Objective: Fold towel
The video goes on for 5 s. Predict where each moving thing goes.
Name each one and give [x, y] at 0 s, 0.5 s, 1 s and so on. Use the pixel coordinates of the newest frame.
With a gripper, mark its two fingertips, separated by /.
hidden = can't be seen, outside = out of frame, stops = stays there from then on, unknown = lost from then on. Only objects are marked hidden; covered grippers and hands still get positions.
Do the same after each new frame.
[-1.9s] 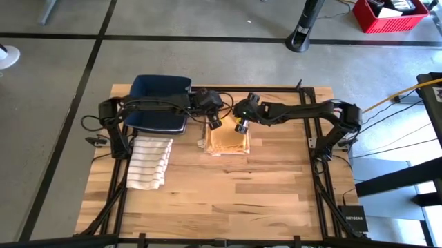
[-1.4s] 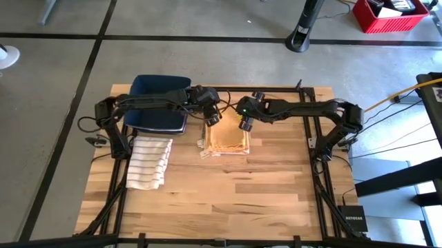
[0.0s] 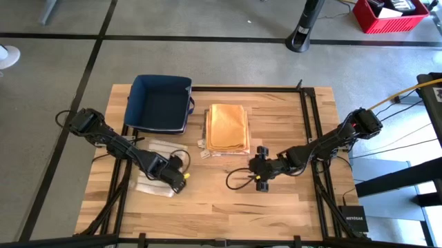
white striped towel: [161, 167] [182, 180] [183, 180] [191, 187] [204, 199] [206, 202] [207, 203] [209, 202] [216, 201] [225, 176] [232, 146]
robot's left gripper: [173, 177]/[178, 182] [193, 191]/[195, 198] [173, 163]/[177, 170] [193, 193]/[196, 200] [200, 168]/[203, 176] [201, 171]/[201, 178] [200, 176]/[200, 177] [200, 177]/[200, 178] [205, 176]/[205, 177] [216, 158]/[216, 159] [216, 128]/[216, 129]
robot's right gripper: [248, 176]/[248, 165] [242, 180]/[243, 170] [233, 184]/[231, 173] [232, 186]/[231, 175] [224, 187]/[225, 176] [227, 187]/[228, 176] [223, 183]/[225, 172] [224, 183]/[226, 176] [229, 181]/[229, 180] [237, 157]/[237, 156] [239, 121]/[239, 120]

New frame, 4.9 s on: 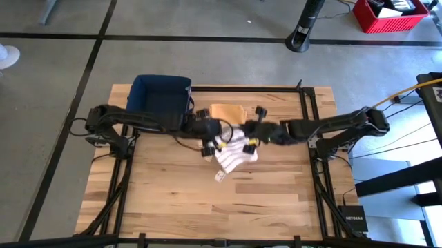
white striped towel: [233, 147] [231, 141] [227, 135] [224, 129] [223, 125] stops
robot's left gripper: [217, 134]/[218, 135] [215, 128]/[215, 129] [212, 114]/[212, 116] [212, 100]/[212, 101] [213, 102]/[213, 103] [212, 99]/[215, 104] [209, 121]/[210, 127] [194, 142]/[194, 143] [181, 141]/[181, 141] [171, 139]/[171, 139] [171, 139]/[171, 139]
robot's right gripper: [238, 127]/[238, 127] [239, 120]/[239, 120] [241, 112]/[241, 112] [240, 103]/[240, 102] [239, 101]/[239, 100] [243, 98]/[247, 91] [253, 119]/[255, 110] [267, 131]/[268, 128] [271, 132]/[271, 132] [275, 133]/[275, 133] [273, 137]/[273, 137]

